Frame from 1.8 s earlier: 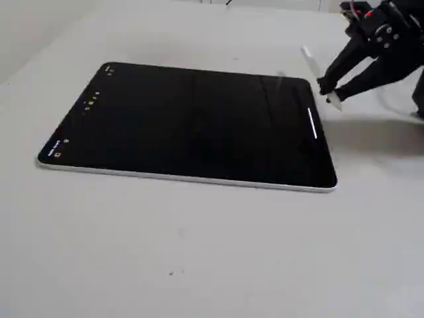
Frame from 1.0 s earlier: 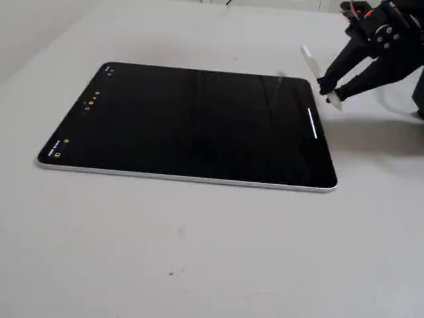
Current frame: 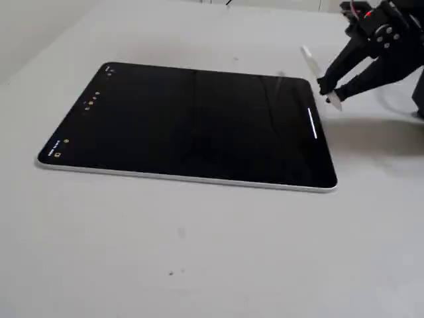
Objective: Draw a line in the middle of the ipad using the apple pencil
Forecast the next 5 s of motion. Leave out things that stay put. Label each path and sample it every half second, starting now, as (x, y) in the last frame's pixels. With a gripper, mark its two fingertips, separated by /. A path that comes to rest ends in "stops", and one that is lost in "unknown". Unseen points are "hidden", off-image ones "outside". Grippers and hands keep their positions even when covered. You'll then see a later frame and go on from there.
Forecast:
white Apple Pencil: (322, 78) (292, 49) (254, 9) (214, 23) (175, 38) (146, 49) (162, 49) (191, 51) (220, 53) (226, 53) (227, 53)
black robot gripper: (321, 89)/(329, 99) (299, 67)/(301, 77) (246, 25)/(252, 17) (211, 47)/(215, 37) (175, 70)/(179, 58) (148, 88)/(152, 75) (163, 89)/(167, 76) (191, 92)/(195, 78) (219, 94)/(222, 80) (225, 95)/(228, 81) (226, 95)/(229, 81)

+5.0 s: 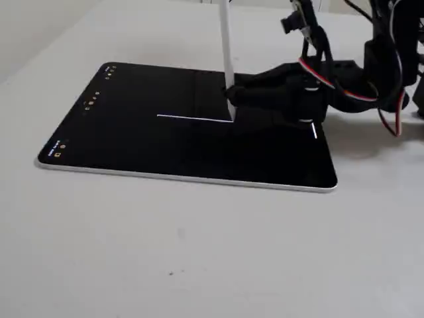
white Apple Pencil: (227, 53) (230, 51) (245, 15) (287, 5) (317, 58) (323, 73) (324, 76) stops
black robot gripper: (226, 95)/(229, 81) (229, 92)/(233, 79) outside (300, 17)/(304, 32) (318, 69)/(325, 80) (323, 84)/(331, 94) (323, 86)/(332, 96) stops

